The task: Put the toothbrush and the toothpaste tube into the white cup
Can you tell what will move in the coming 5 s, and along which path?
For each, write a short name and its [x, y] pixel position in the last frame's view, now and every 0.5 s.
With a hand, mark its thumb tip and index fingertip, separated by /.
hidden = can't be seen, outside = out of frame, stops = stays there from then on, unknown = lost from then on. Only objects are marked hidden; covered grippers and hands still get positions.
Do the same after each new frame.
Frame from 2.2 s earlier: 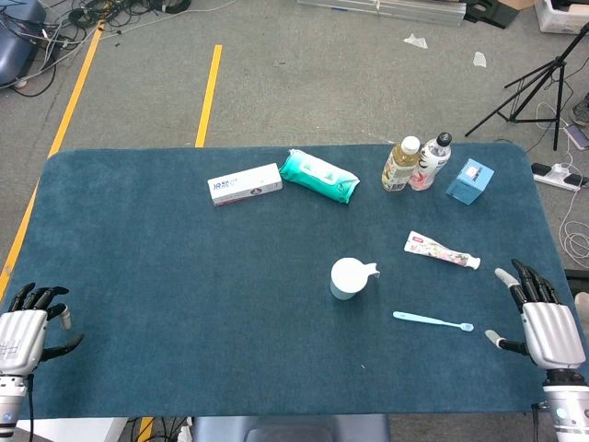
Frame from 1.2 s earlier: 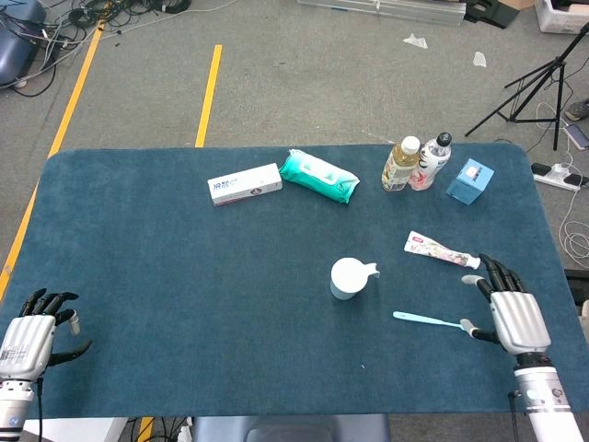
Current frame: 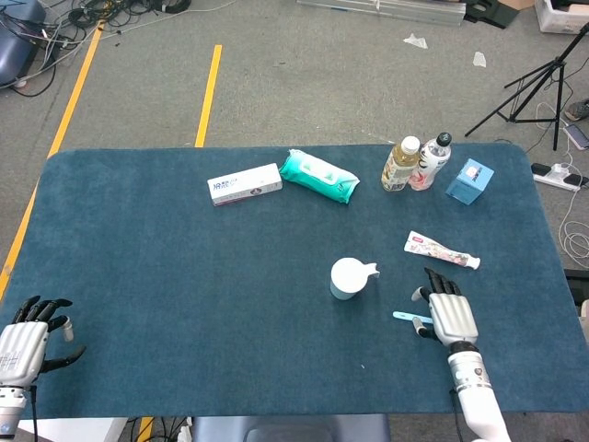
light blue toothbrush: [433, 321] [433, 321] [433, 321] [433, 321] [433, 321] [433, 321] [433, 321] [431, 321] [430, 319] [433, 314] [439, 307]
right robot hand: [415, 319]/[414, 299] [412, 322]/[411, 308] [413, 322]/[412, 310] [412, 323]/[412, 312] [410, 324]/[410, 313] [410, 324]/[410, 316] [410, 323]/[410, 316] [408, 323]/[408, 315] [408, 320]/[408, 312] [411, 315]/[411, 306] [416, 308]/[416, 298]

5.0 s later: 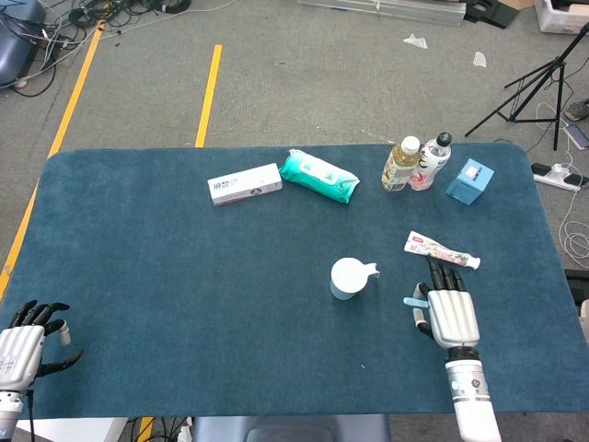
light blue toothbrush: [439, 307] [431, 284] [384, 268] [349, 266] [336, 269] [333, 277] [338, 271] [342, 264] stops
left robot hand: [83, 350]/[66, 343] [84, 349]/[67, 343] [80, 351]/[63, 344] [75, 354]/[59, 347] stops
right robot hand: [416, 308]/[416, 298] [405, 286]/[404, 274] [361, 275]/[358, 264] [327, 274]/[322, 263] [314, 278]/[310, 267] [314, 284]/[310, 273] [329, 284]/[326, 252] [358, 279]/[359, 229] [431, 266]/[437, 227] [447, 263]/[454, 231] [439, 256]/[446, 230]

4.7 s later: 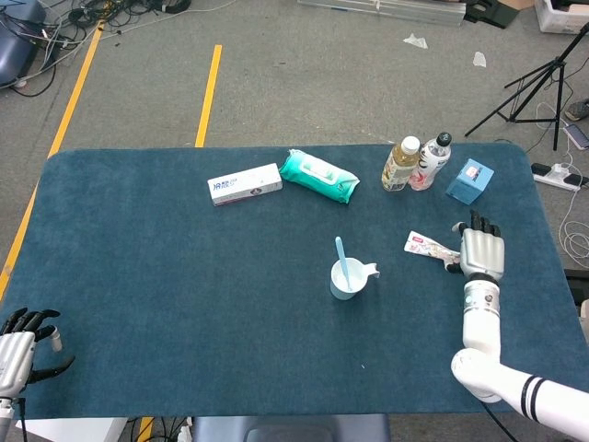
white and pink toothpaste tube: [441, 251] [441, 251] [441, 251] [441, 253] [442, 256] [438, 255] [432, 247] [428, 244] [428, 239] [426, 225] [392, 224]
right robot hand: [446, 261]/[453, 230] [434, 253]/[442, 230] [427, 255]/[433, 234] [421, 256]/[427, 238] [420, 255]/[427, 241] [418, 254]/[423, 240] [423, 248]/[430, 231] [429, 244]/[438, 226] [433, 236]/[442, 218] [434, 222]/[442, 202] [399, 221]/[405, 199]

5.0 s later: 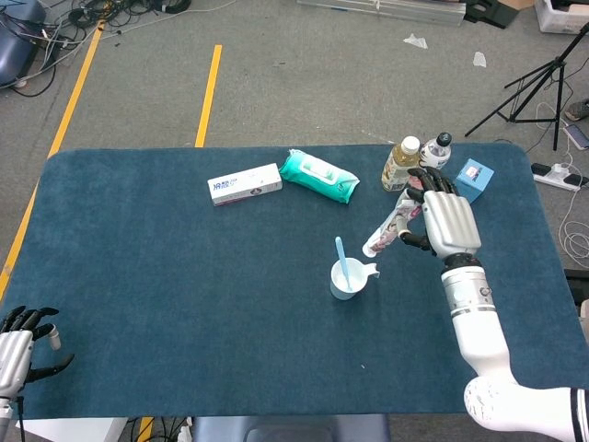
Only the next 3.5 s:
white and pink toothpaste tube: [392, 224] [366, 239] [357, 250] [349, 259] [346, 264] stops
right robot hand: [399, 221]/[405, 199] [372, 238]/[373, 216] [362, 251]/[363, 227] [352, 262]/[350, 240] [346, 268]/[343, 247] [346, 271]/[340, 247] [352, 268]/[341, 220] [398, 259]/[397, 200]

